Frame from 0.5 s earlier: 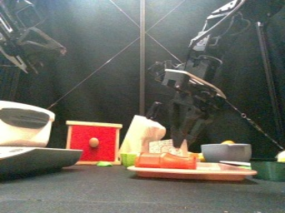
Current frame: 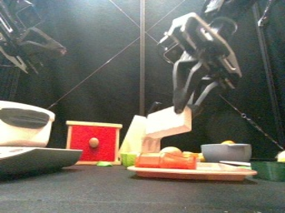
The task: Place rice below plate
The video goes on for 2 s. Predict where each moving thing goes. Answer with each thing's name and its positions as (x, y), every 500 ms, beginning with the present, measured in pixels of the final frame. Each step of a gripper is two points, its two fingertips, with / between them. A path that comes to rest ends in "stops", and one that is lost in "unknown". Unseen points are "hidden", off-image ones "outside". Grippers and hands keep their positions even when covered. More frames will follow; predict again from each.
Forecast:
white rice box: (169, 122) (248, 121) (254, 156) (258, 165) (262, 175)
right gripper: (178, 113)/(189, 117) (279, 87)/(281, 100) (281, 133)/(283, 141) (273, 137)/(282, 150) (264, 141)/(282, 160)

